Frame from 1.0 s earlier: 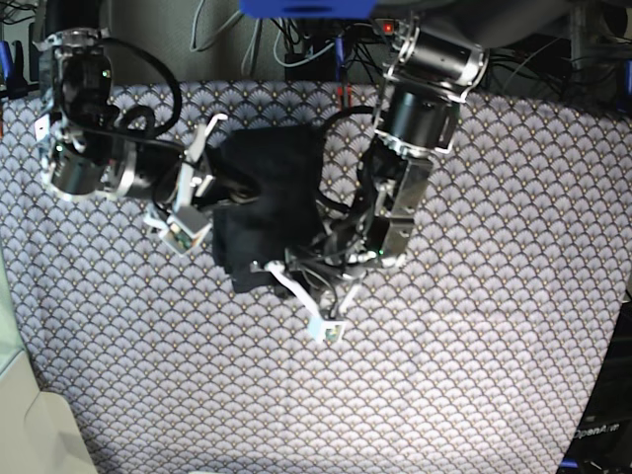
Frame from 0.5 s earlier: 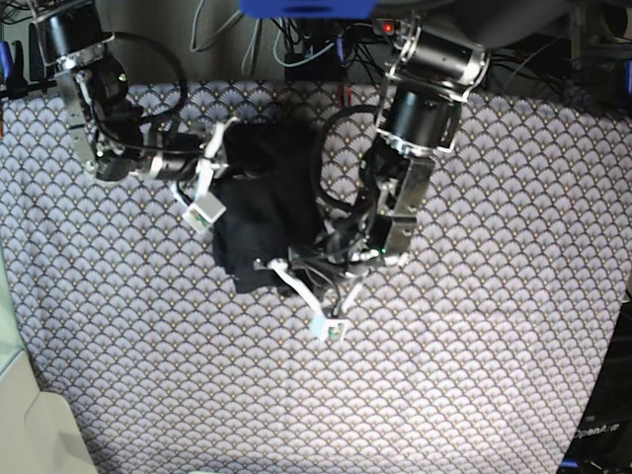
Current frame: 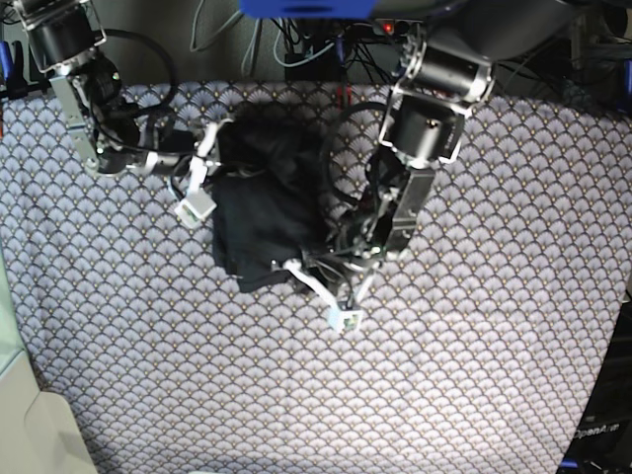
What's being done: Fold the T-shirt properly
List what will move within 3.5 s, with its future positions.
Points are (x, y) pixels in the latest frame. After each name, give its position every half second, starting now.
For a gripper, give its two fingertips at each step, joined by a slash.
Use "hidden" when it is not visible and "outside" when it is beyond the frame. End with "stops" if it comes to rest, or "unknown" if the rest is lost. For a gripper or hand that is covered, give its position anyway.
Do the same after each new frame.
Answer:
robot's left gripper: (296, 289)/(296, 289) (278, 311)/(278, 311) (392, 328)/(392, 328) (471, 175)/(471, 175) (474, 65)/(474, 65) outside outside outside
robot's right gripper: (261, 164)/(260, 165) (257, 157)/(256, 159) (218, 168)/(217, 169) (91, 90)/(90, 91) (71, 7)/(69, 8) outside outside outside

